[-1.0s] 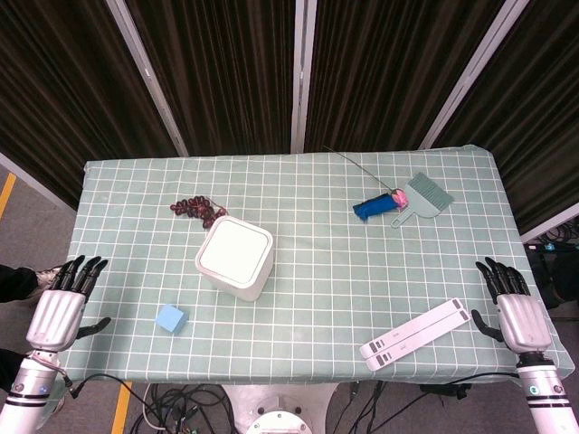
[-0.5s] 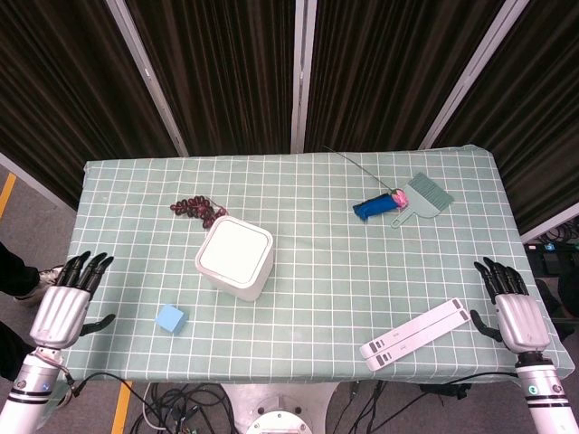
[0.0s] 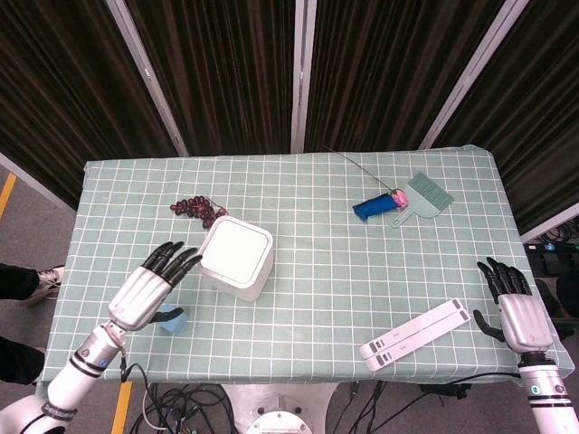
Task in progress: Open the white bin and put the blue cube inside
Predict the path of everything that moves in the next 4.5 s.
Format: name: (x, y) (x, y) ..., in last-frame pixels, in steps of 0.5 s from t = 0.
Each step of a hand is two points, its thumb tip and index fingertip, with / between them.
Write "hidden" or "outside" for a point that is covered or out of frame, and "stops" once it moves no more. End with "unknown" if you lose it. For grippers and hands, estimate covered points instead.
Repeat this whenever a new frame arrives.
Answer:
light blue cube: (171, 319) (171, 319) (171, 319) (171, 319) (172, 319) (174, 321) (171, 306) (173, 259) (222, 243) (244, 269)
left robot hand: (182, 310)/(201, 257) (203, 316)/(228, 267) (172, 311)/(186, 255) (161, 330)/(174, 273) (167, 342)/(180, 296) (173, 337)/(181, 304) (174, 320)/(177, 292) (178, 275)/(178, 245) (217, 263)/(225, 219) (149, 292)/(145, 230)

